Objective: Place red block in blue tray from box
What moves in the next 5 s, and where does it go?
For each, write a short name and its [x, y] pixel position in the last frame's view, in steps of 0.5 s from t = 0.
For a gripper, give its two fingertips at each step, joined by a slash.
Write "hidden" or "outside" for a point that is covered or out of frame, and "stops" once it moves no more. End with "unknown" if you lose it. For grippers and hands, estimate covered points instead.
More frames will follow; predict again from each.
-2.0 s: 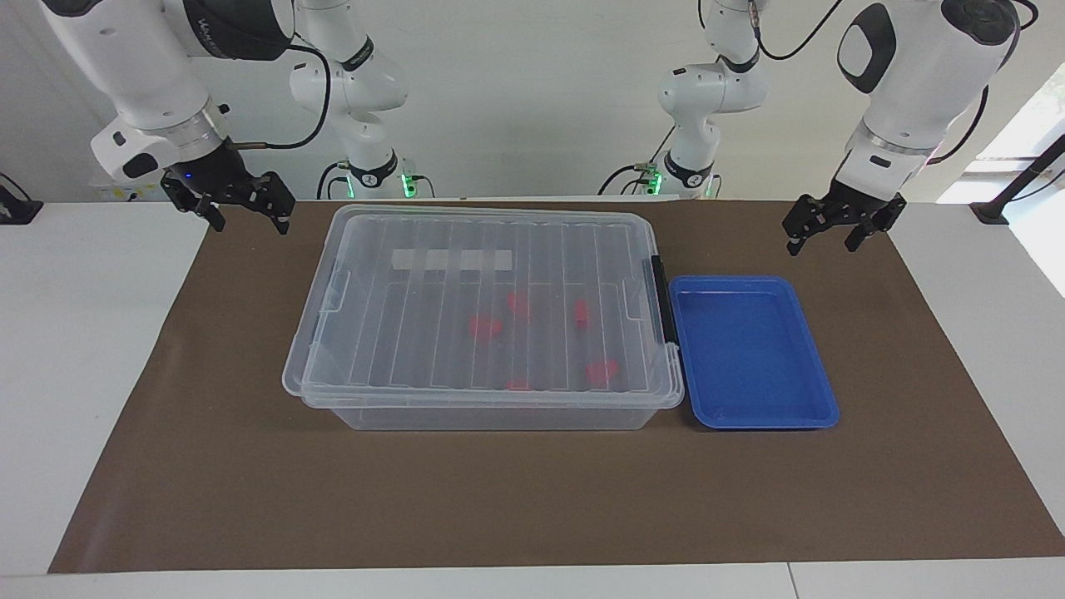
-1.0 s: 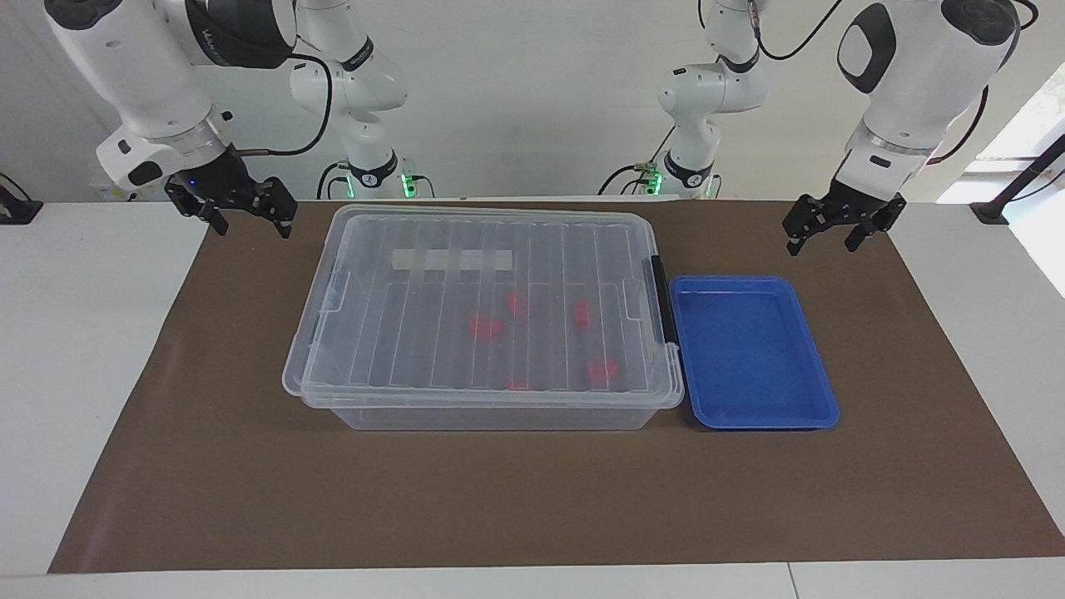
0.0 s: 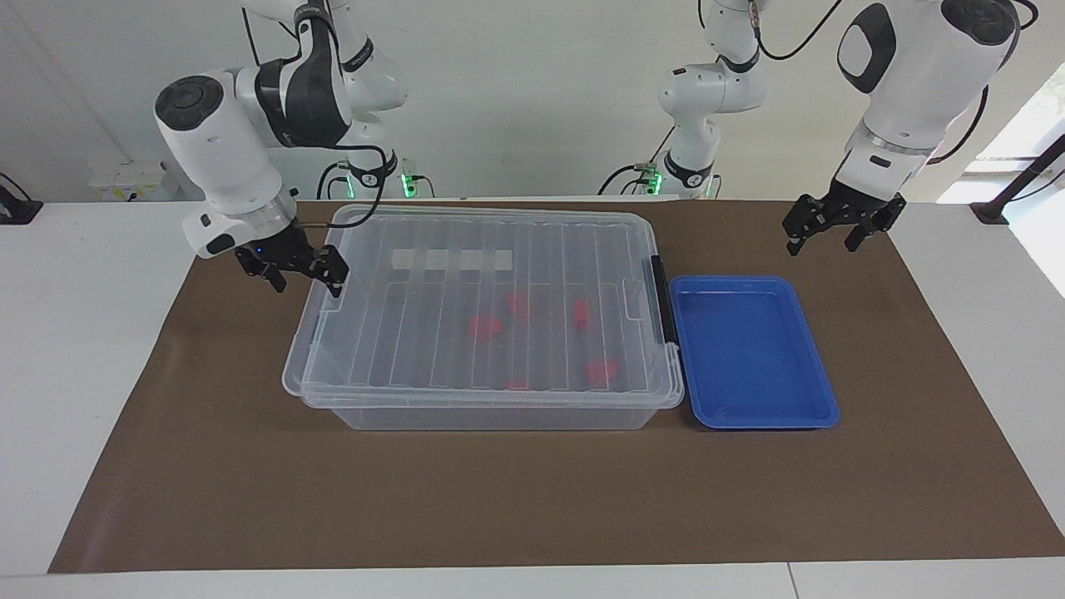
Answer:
clear plastic box lid: [483, 304] [483, 304] [479, 304] [460, 303] [428, 303] [408, 302] [397, 301] [386, 301] [369, 301] [360, 301] [358, 301]
robot's left gripper: [798, 250]/[852, 245] [798, 250]/[852, 245] [798, 250]/[852, 245] [797, 250]/[851, 245] [797, 250]/[851, 245] [797, 250]/[851, 245] [794, 250]/[848, 245] [775, 249]/[831, 246] [695, 252]/[749, 248] [617, 268]/[668, 263] [574, 301]/[619, 296]
robot's right gripper: [284, 288]/[335, 292] [292, 291]/[342, 297] [280, 289]/[329, 293] [249, 289]/[299, 291] [223, 289]/[273, 290] [198, 288]/[249, 288] [186, 285]/[236, 286] [175, 283]/[227, 283] [164, 283]/[216, 283] stops

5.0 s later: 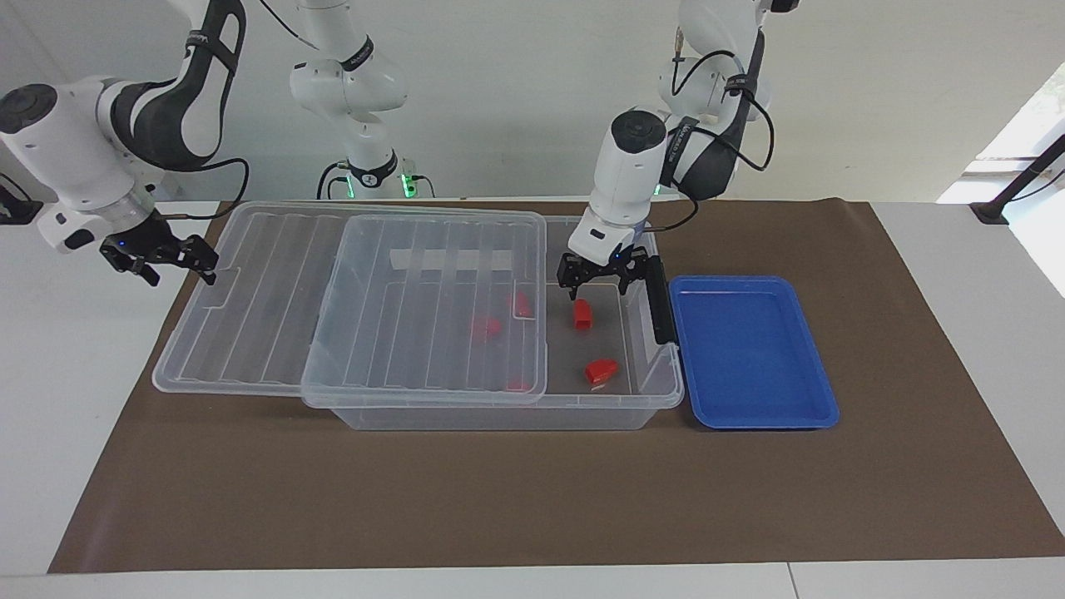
red block: [581, 314] [581, 314] [581, 314] [583, 314] [591, 305] [608, 280] [649, 276] [719, 296] [760, 326] [756, 346] [748, 354]
robot's left gripper: [574, 302]/[619, 297] [574, 309]/[614, 304] [566, 317]/[602, 313] [575, 320]/[591, 318] [582, 309]/[597, 307] [595, 282]/[611, 279] [626, 255]/[643, 252] [708, 279]/[726, 276] [756, 330]/[773, 329] [746, 348]/[762, 347] [740, 356]/[763, 355]
robot's right gripper: [156, 281]/[208, 280] [153, 273]/[210, 271] [175, 248]/[235, 241] [189, 243]/[249, 236] [206, 242]/[267, 236] [214, 245]/[275, 238] [206, 245]/[267, 239] [158, 260]/[185, 258] [167, 271]/[167, 271] [181, 283]/[182, 283] [207, 289]/[207, 289]

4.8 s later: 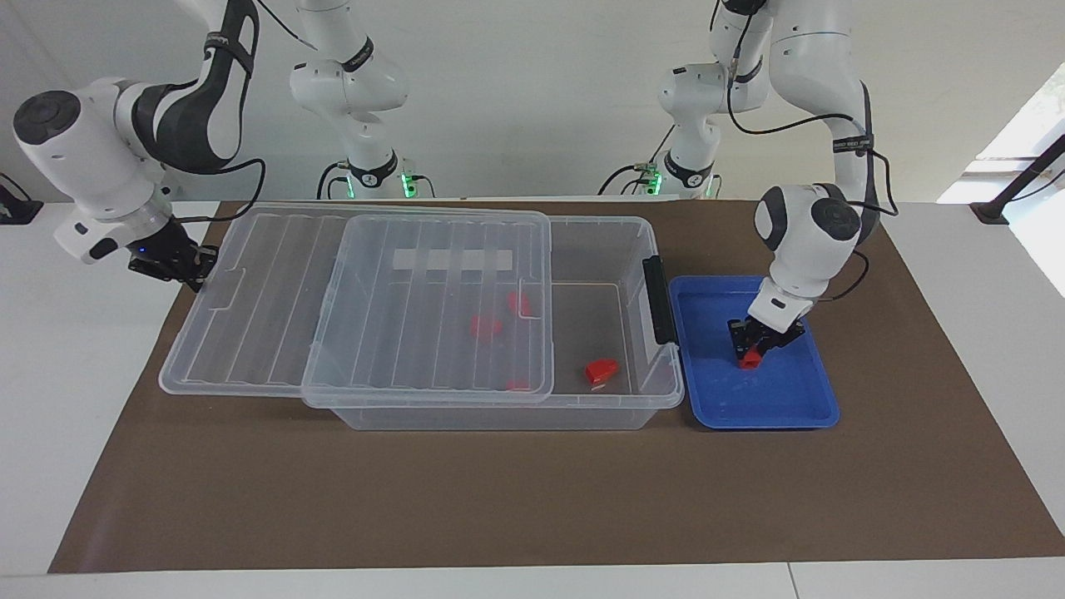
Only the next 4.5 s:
clear plastic box lid: [364, 301] [400, 303] [440, 304] [465, 304] [476, 304] stops
robot's left gripper: [744, 357]/[760, 356] [737, 341]/[781, 339] [763, 310]/[811, 303] [778, 281]/[828, 272] [783, 254]/[834, 245] [791, 254]/[840, 245] [806, 250]/[856, 240] [804, 259]/[855, 249] stops
robot's right gripper: [197, 287]/[197, 287] [227, 293]/[227, 293] [270, 297]/[270, 297] [291, 301]/[292, 301] [301, 300]/[302, 300] [302, 299]/[303, 299] [278, 270]/[279, 270] [236, 234]/[258, 236] [212, 230]/[271, 235] [219, 230]/[278, 234]

